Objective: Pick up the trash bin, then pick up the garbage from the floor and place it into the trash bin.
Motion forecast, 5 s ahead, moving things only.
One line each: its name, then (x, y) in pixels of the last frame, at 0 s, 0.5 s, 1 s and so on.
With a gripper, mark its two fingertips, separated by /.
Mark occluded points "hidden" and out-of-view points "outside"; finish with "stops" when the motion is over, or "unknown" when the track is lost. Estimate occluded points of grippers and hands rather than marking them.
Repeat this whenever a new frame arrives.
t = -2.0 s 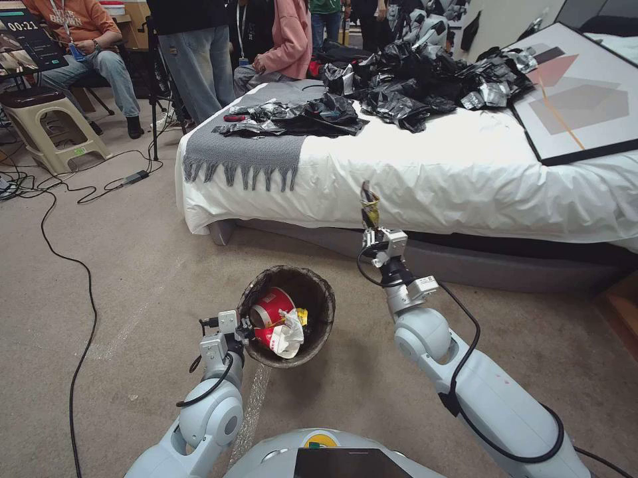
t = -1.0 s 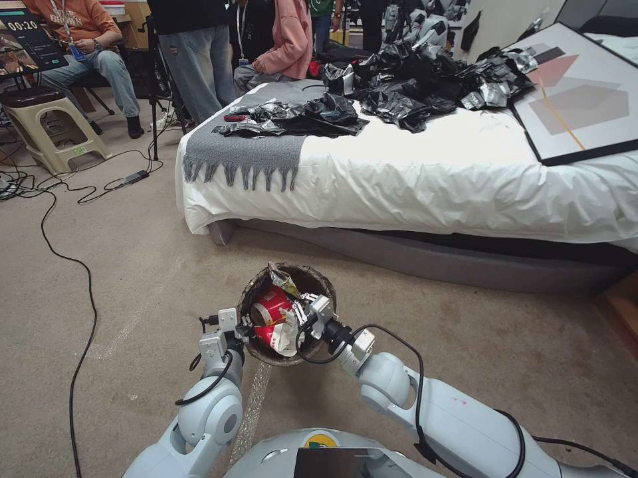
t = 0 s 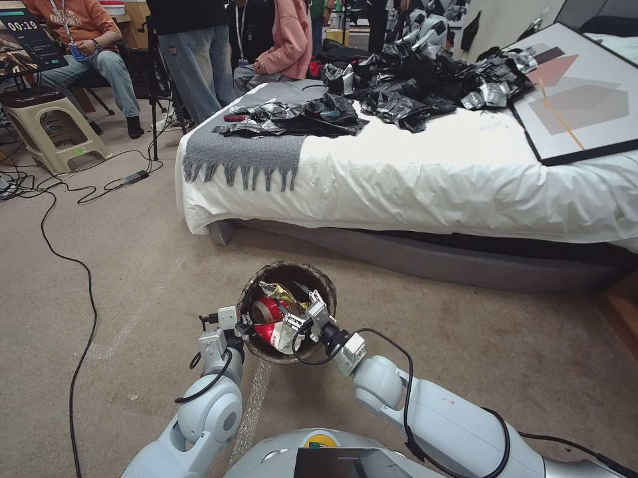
robot's right gripper: (292, 287)/(275, 302) (300, 282)/(270, 308) (305, 257)/(273, 280) (375, 213)/(336, 225) (428, 245)/(386, 249) (431, 271)/(389, 274) (428, 270)/(387, 272) (426, 268)/(385, 271) stops

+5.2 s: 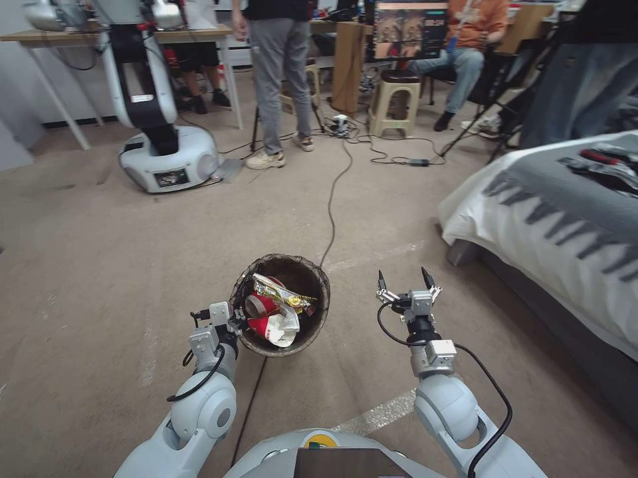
robot's left gripper: (240, 299)/(241, 299) (241, 299)/(241, 298) (241, 296)/(241, 296) (243, 296)/(243, 296) (240, 303)/(240, 303) (240, 308)/(240, 308) (240, 314)/(241, 314) (242, 315)/(242, 314) (236, 317)/(249, 313) (227, 314)/(256, 305) (204, 277)/(242, 272)
robot's right gripper: (421, 268)/(380, 271) (421, 269)/(380, 271) (421, 269)/(381, 271) (421, 268)/(380, 270) (412, 269)/(372, 272) (408, 269)/(369, 271) (403, 270)/(364, 272) (401, 270)/(362, 272) (401, 271)/(362, 273) (400, 273)/(361, 275) (406, 270)/(366, 269)

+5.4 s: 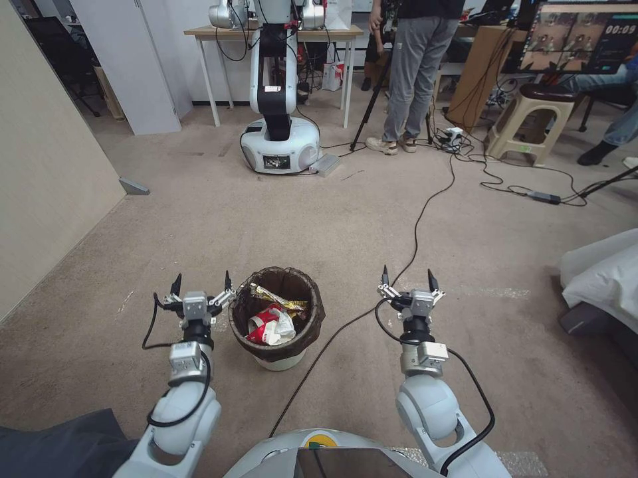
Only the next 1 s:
robot's left gripper: (182, 274)/(228, 270) (193, 285)/(237, 281) (192, 285)/(236, 282)
robot's right gripper: (428, 270)/(386, 266) (454, 282)/(408, 275) (456, 282)/(410, 276)

